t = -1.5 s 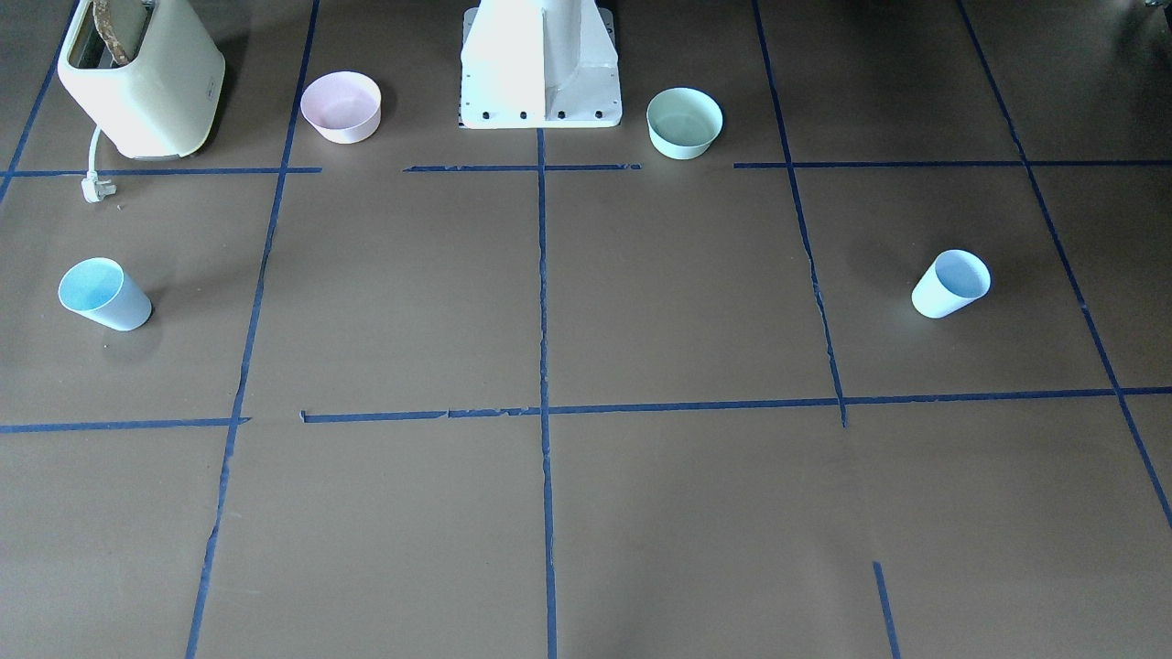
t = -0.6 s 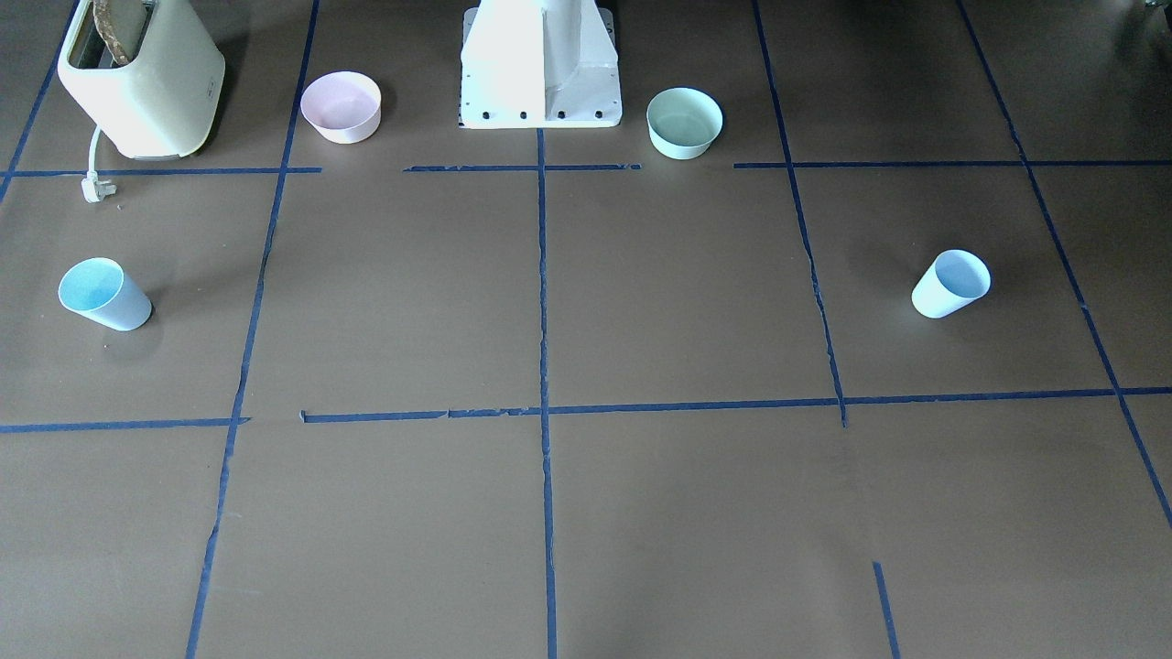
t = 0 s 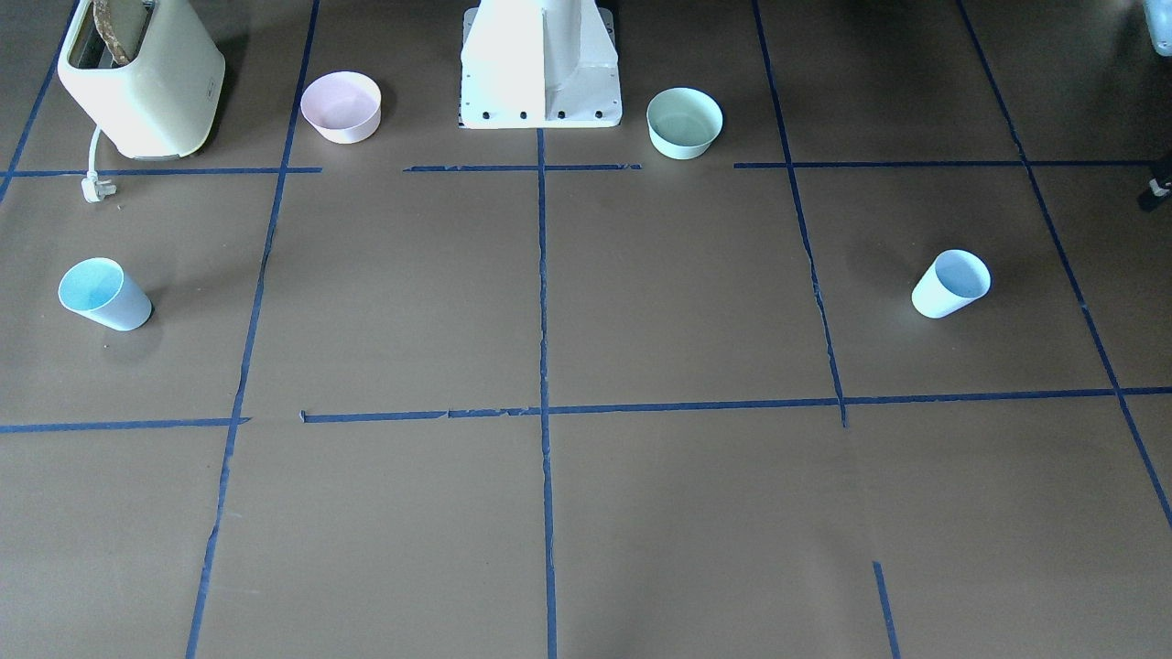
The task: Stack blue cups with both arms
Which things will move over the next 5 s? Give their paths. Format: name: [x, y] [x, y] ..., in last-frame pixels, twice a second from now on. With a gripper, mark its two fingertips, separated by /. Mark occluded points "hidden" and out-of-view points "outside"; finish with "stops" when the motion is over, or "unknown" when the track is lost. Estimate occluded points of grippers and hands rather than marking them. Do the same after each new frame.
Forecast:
light blue cup: [950, 284] [950, 284] [950, 284] [950, 284] [938, 277] [905, 268] [828, 253] [752, 240] [676, 245] [601, 251] [563, 254]
robot's left gripper: outside/[1144, 207] [1081, 257]/[1020, 256] [1021, 275]/[964, 276] [1007, 275]/[951, 275] [972, 287]/[956, 287] [941, 268]/[939, 268] [887, 245]/[884, 245] [769, 237]/[767, 238] [659, 238]/[657, 239] [613, 251]/[611, 251] [586, 255]/[583, 255]
robot's right gripper: outside outside outside outside outside outside outside [16, 299]/outside [68, 299]/[1, 304] [78, 299]/[12, 303] [80, 298]/[14, 302]

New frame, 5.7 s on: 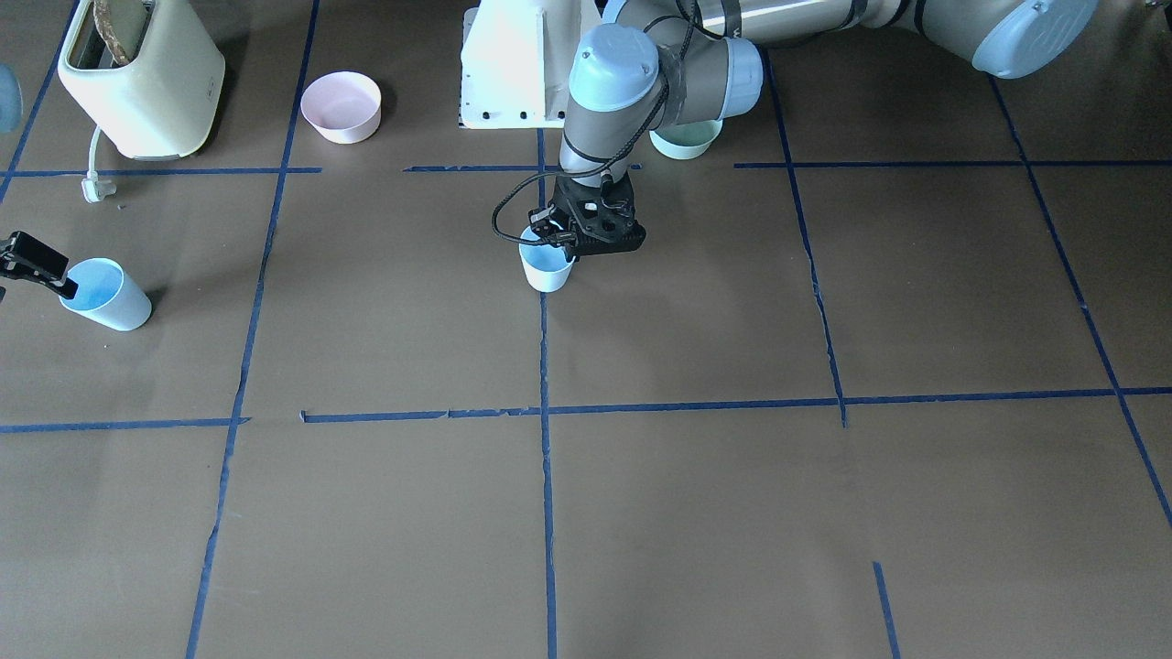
light blue cup: [104, 295] [104, 295] [104, 295] [104, 293] [104, 286] [104, 279] [134, 268] [285, 241] [436, 215] [502, 211] [534, 217]
robot's left gripper: [573, 257]/[571, 257] [577, 254]/[559, 255] [596, 240]/[534, 242] [621, 225]/[554, 229] [657, 235]/[588, 241] [746, 244]/[679, 250] [934, 259]/[864, 258] [1115, 261]/[1038, 250] outside/[1131, 256] outside/[1141, 256] outside/[1145, 256]
robot's right gripper: [81, 297]/[15, 302] [82, 297]/[16, 302] [85, 296]/[19, 301] [99, 287]/[34, 291] [108, 288]/[55, 292] [95, 292]/[93, 292] [100, 283]/[98, 283] [206, 269]/[204, 269] [420, 224]/[417, 224] [512, 205]/[509, 205] [526, 218]/[523, 217]

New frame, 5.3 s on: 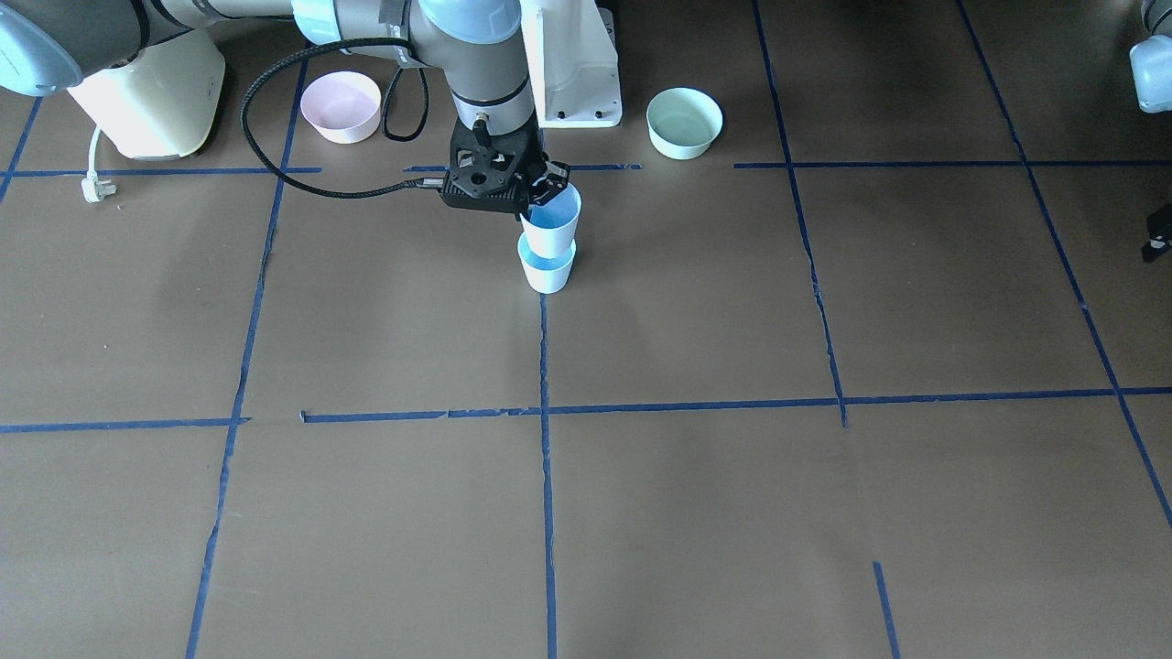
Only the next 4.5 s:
light blue cup: [549, 220] [547, 243] stops
robot's left gripper: outside/[1147, 256] outside/[1149, 257] outside outside outside outside stops
robot's right gripper: [526, 218]/[523, 218] [542, 217]/[501, 213] [473, 221]/[400, 219] [257, 252]/[174, 259] [28, 263]/outside outside outside outside outside outside

